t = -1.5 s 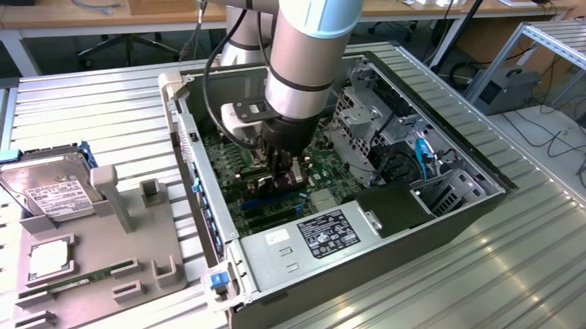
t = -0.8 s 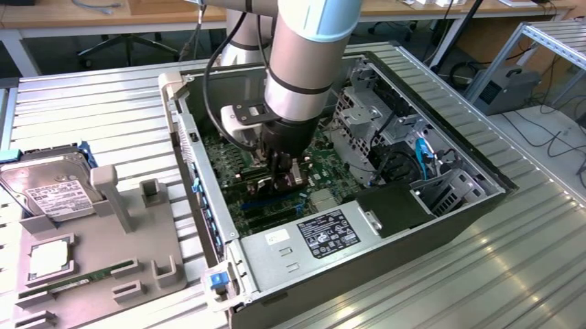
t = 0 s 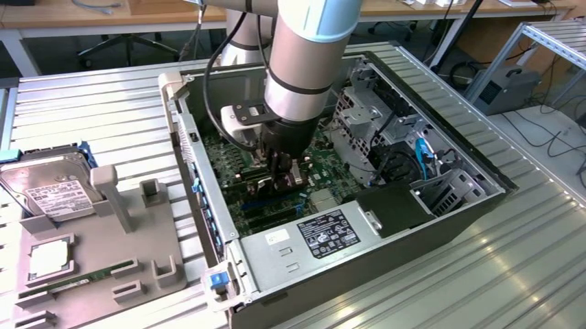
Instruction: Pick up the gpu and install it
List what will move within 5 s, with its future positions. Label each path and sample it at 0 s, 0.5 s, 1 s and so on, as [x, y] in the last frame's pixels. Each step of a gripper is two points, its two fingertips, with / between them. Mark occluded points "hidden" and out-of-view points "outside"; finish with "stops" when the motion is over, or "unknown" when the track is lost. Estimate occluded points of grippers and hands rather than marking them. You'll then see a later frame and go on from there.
gripper: [271, 180]/[275, 189] [271, 181]/[275, 189] [271, 181]/[275, 190] [271, 181]/[275, 190] [270, 178]/[276, 193] [269, 176]/[277, 194] [270, 170]/[278, 188] [271, 167]/[279, 185] [270, 169]/[278, 187] stops

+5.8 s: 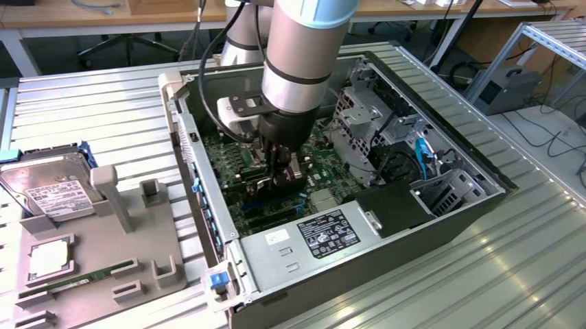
gripper: [271, 176]/[274, 184] [269, 176]/[273, 184] [269, 176]/[273, 185] [269, 177]/[272, 185] [269, 177]/[272, 185] [269, 177]/[272, 185] [268, 175]/[273, 187] [266, 168]/[276, 191] [267, 163]/[277, 186] [268, 153]/[279, 177] [268, 151]/[279, 175]

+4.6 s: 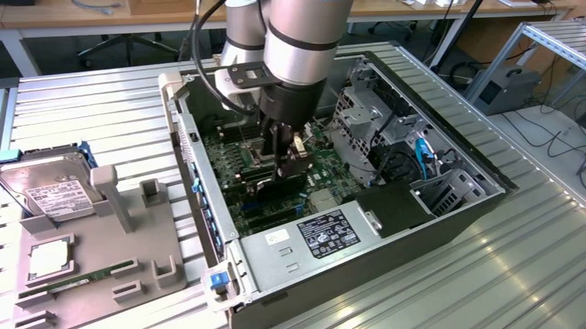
gripper: [268, 152]/[279, 176] [268, 151]/[279, 175] [268, 151]/[279, 175] [268, 151]/[279, 175] [270, 158]/[276, 170] [273, 163]/[274, 165] [273, 165]/[273, 165] [272, 170]/[272, 170] [270, 169]/[270, 169] [269, 173]/[269, 173] [269, 174]/[269, 174]

